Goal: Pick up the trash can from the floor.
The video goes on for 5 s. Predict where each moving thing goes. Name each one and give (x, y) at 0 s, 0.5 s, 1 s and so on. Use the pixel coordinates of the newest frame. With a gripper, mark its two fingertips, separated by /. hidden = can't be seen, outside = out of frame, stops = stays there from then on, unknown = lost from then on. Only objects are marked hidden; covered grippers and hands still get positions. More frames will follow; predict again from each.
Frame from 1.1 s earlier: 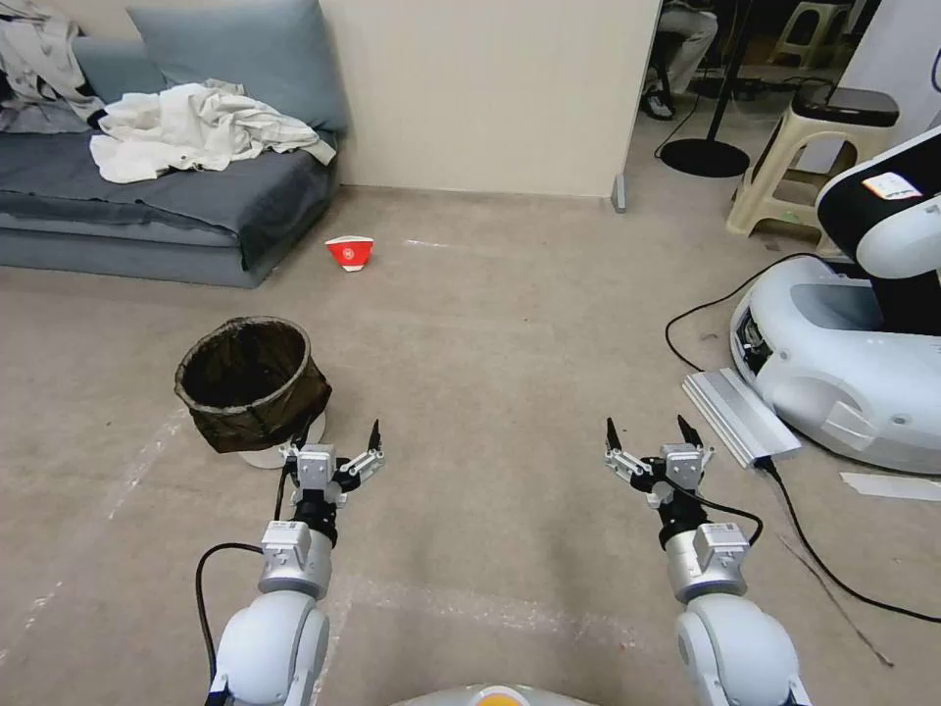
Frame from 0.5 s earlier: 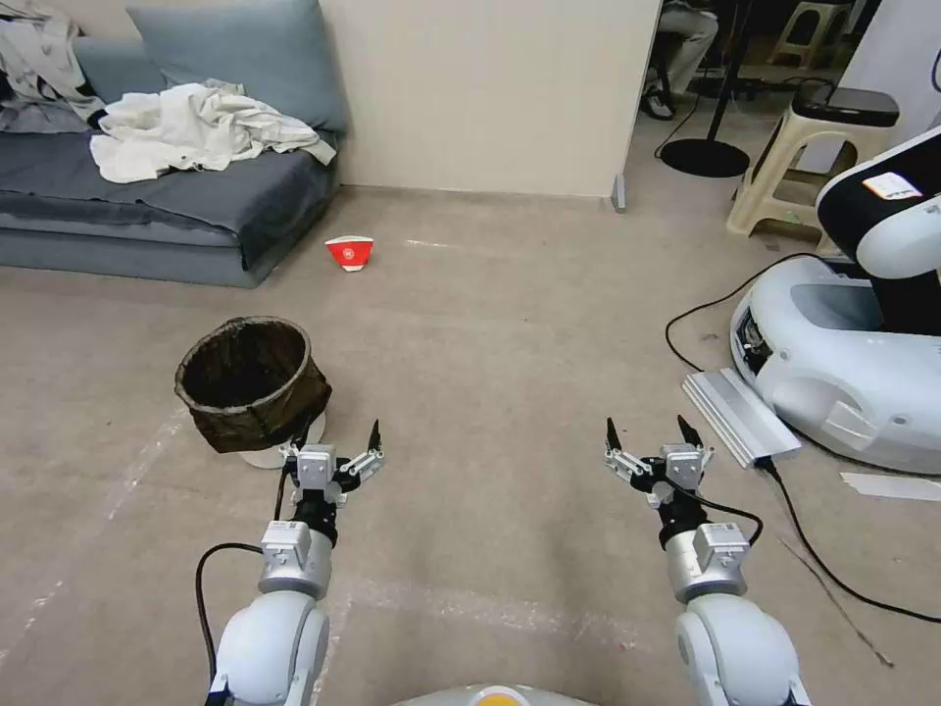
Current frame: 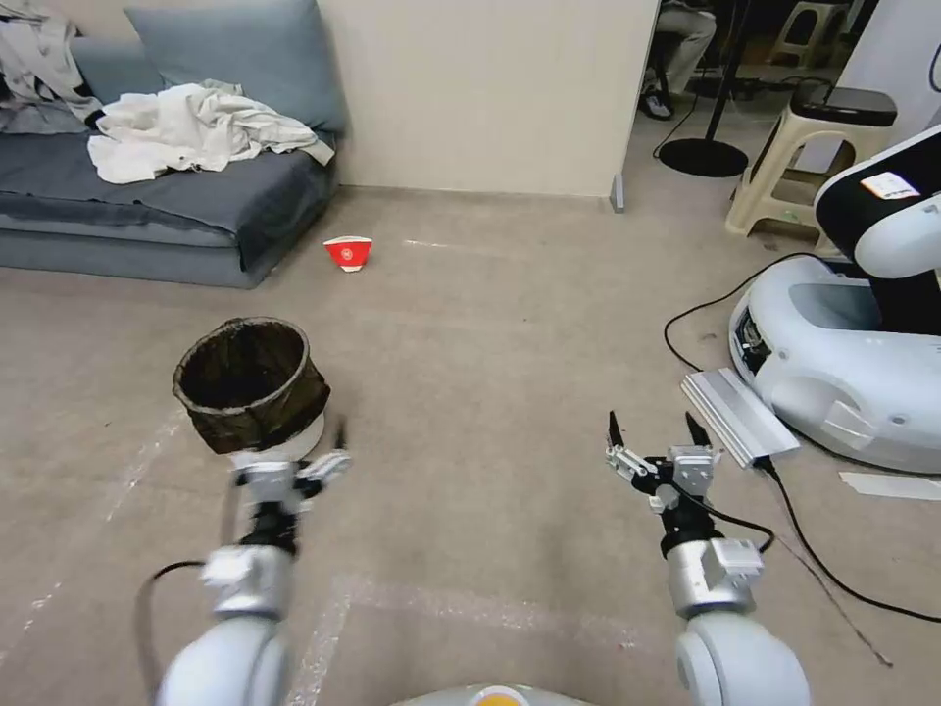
trash can with dark liner: (254, 390) (254, 390) (266, 385) (312, 370) (360, 361) (352, 382) (341, 424) (331, 452) (322, 474) stops
robot's left gripper: (274, 415)/(349, 416) (223, 430)/(306, 427) (228, 424)/(311, 424) (229, 427)/(312, 426) (224, 427)/(307, 424) (218, 428)/(302, 424) (219, 425)/(302, 421) (216, 422)/(299, 417) (196, 419)/(276, 407) (201, 455)/(271, 436) (215, 469)/(279, 448)

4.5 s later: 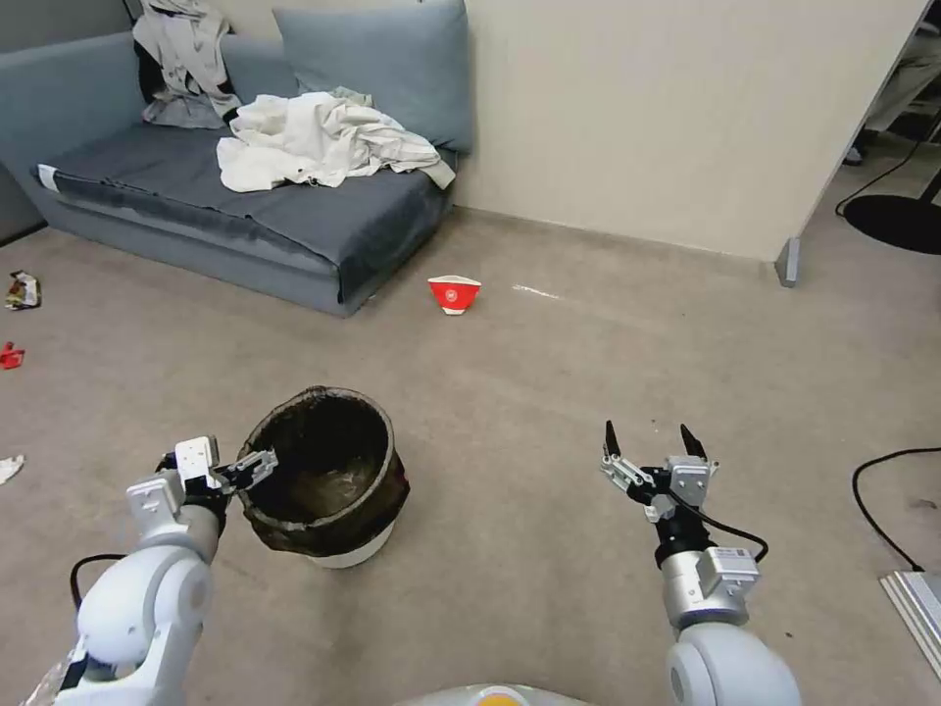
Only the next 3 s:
trash can with dark liner: (324, 475) (324, 475) (324, 475) (325, 475) (323, 468) (328, 434) (352, 403)
robot's left gripper: (201, 455)/(271, 436) (215, 469)/(279, 448) (224, 477)/(279, 458) (247, 470)/(265, 464) (254, 469)/(258, 467) (257, 425)/(260, 423) (274, 382)/(277, 381)

